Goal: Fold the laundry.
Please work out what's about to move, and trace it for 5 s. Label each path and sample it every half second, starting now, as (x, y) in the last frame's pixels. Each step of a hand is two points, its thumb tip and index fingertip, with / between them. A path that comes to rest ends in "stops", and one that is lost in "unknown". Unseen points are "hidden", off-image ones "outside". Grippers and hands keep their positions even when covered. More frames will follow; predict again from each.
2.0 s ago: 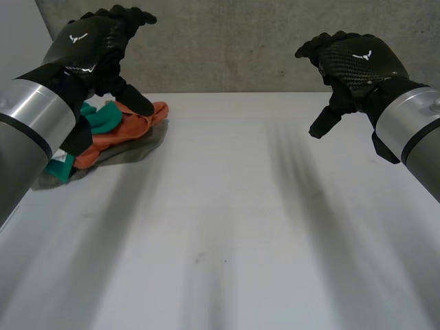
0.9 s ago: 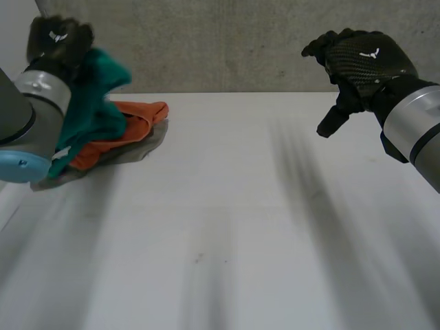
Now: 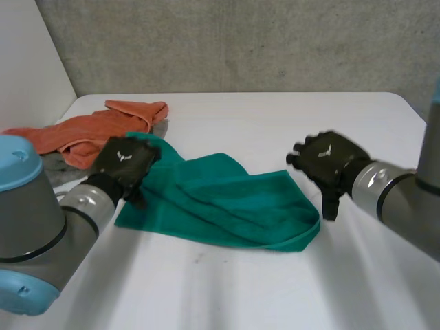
left robot hand: (144, 206)/(158, 153) (136, 234)/(152, 188) (140, 226)/(155, 189) (142, 213)/(156, 179) (141, 214)/(156, 176) (145, 226)/(161, 190) (148, 219)/(162, 187) (148, 222)/(162, 185) (146, 214)/(160, 183) (139, 190)/(152, 163) (130, 163)/(143, 135)
right robot hand: (330, 218)/(288, 159) (315, 248)/(275, 197) (312, 264)/(273, 216) (317, 258)/(280, 208) (324, 240)/(290, 190) (327, 246)/(292, 195) (327, 249)/(291, 199) (326, 250)/(291, 200) (327, 249)/(292, 198) (320, 243)/(282, 197) (321, 221)/(280, 183)

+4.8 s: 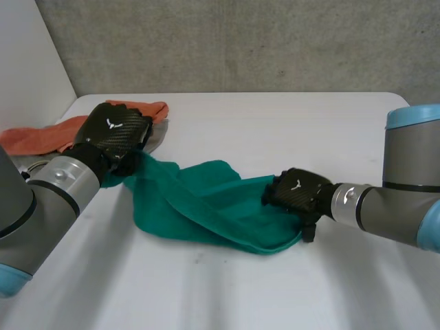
green towel: (205, 202) (228, 187) (252, 172) (235, 78) (241, 161) (242, 173) stops
left robot hand: (133, 168)/(147, 138) (126, 157)/(137, 131) (118, 146)/(128, 124) outside (143, 186)/(153, 157) (133, 218)/(145, 185) (136, 222)/(151, 191) (140, 230)/(156, 196) (142, 237)/(158, 194) (144, 226)/(156, 185) (145, 219)/(156, 183)
right robot hand: (308, 239)/(264, 200) (340, 193)/(305, 158) (373, 146)/(345, 115) outside (341, 191)/(323, 160) (360, 208)/(341, 177) (365, 210)/(343, 179) (368, 213)/(344, 182) (367, 217)/(342, 184) stops

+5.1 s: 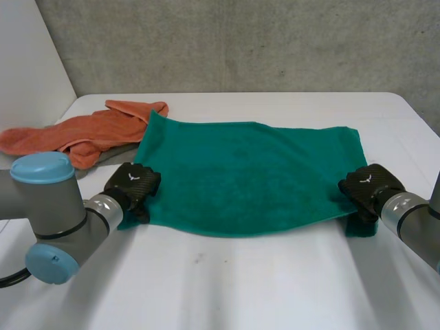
green towel: (244, 176) (272, 199) (282, 213) (282, 213) (286, 213) (287, 213) (270, 214) (260, 205) (258, 198) (261, 197) (264, 197)
left robot hand: (146, 221)/(157, 186) (106, 275)/(135, 225) (147, 254)/(177, 204) (165, 269)/(195, 219) (167, 254)/(193, 212) (164, 241)/(188, 205) (139, 229)/(161, 196) (140, 201)/(156, 172) (137, 191)/(157, 139) (141, 225)/(165, 172) (143, 237)/(167, 184)
right robot hand: (365, 220)/(341, 186) (412, 250)/(378, 220) (404, 245)/(371, 212) (400, 246)/(368, 213) (399, 249)/(367, 216) (399, 249)/(367, 217) (401, 226)/(373, 199) (369, 180)/(350, 155) (392, 131)/(381, 72) (393, 197)/(379, 152) (397, 207)/(379, 164)

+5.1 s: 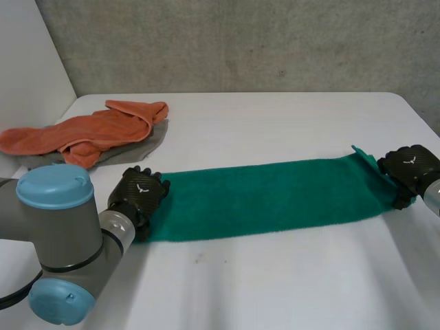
green towel: (265, 197) (292, 197) (259, 204) (241, 205) (239, 205) (250, 209) (247, 212) (239, 214) (232, 216) stops
left robot hand: (143, 238)/(168, 185) (143, 241)/(168, 188) (126, 229)/(149, 172) (148, 198)/(165, 136) (190, 204)/(205, 149) (173, 211)/(189, 152) (176, 223)/(191, 164) (189, 238)/(199, 180) (202, 242)/(215, 183) (219, 203)/(256, 136) (225, 190)/(272, 121)
right robot hand: (398, 207)/(379, 164) (428, 199)/(407, 167) (267, 203)/(243, 174) (239, 198)/(211, 150) (294, 227)/(269, 180) (324, 221)/(302, 187) (309, 224)/(288, 187) (284, 232)/(265, 188) (265, 241)/(248, 190) (268, 256)/(257, 199) (262, 251)/(254, 203)

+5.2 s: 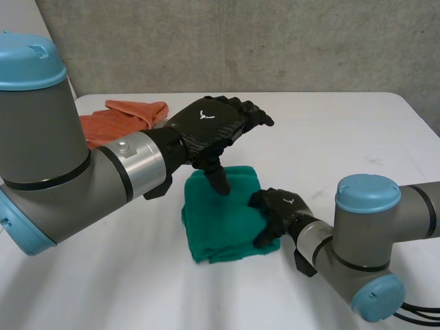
green towel: (230, 215) (292, 177) (331, 166) (370, 155) (401, 146) stops
orange towel: (89, 133) (89, 133) (89, 133) (89, 133) (89, 133) (90, 132) (101, 131) (148, 162) (194, 193) (232, 209) (234, 169)
left robot hand: (225, 192)/(272, 124) (224, 197)/(271, 129) (218, 189)/(262, 119) (212, 180)/(253, 110) (184, 168)/(220, 102) (93, 146)/(116, 102) (105, 142)/(119, 109) (128, 195)/(144, 155) (150, 247)/(169, 200) (163, 267)/(182, 216) (138, 156)/(150, 117)
right robot hand: (257, 244)/(250, 203) (330, 175)/(318, 143) (369, 172)/(362, 141) (408, 168)/(405, 139) (408, 181)/(402, 147) (287, 244)/(253, 186) (302, 244)/(267, 187) (306, 233)/(266, 185) (310, 222)/(264, 182) (321, 202)/(274, 169) (357, 142)/(329, 109)

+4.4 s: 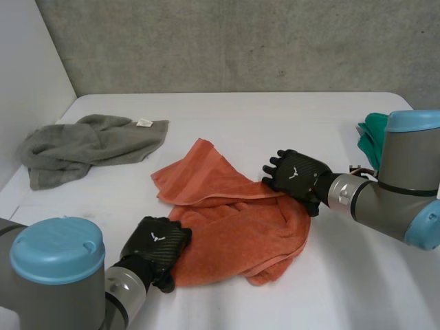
orange towel: (231, 217) (234, 177) (235, 129) (232, 115) (228, 172) (226, 185) (226, 183) (226, 180) (220, 174) (214, 168) (229, 142)
left robot hand: (168, 289)/(188, 236) (143, 178)/(157, 137) (131, 79)/(139, 49) (139, 69)/(145, 42) (146, 170)/(156, 129) (155, 244)/(170, 199) (166, 244)/(181, 200) (172, 225)/(187, 184) (158, 201)/(172, 165) (144, 178)/(156, 145) (146, 114)/(156, 82)
right robot hand: (313, 214)/(263, 181) (350, 154)/(318, 121) (360, 90)/(345, 59) (328, 90)/(320, 53) (288, 196)/(277, 139) (299, 211)/(276, 149) (302, 218)/(276, 157) (303, 221)/(274, 164) (311, 195)/(280, 150) (320, 168)/(286, 137) (320, 110)/(297, 79)

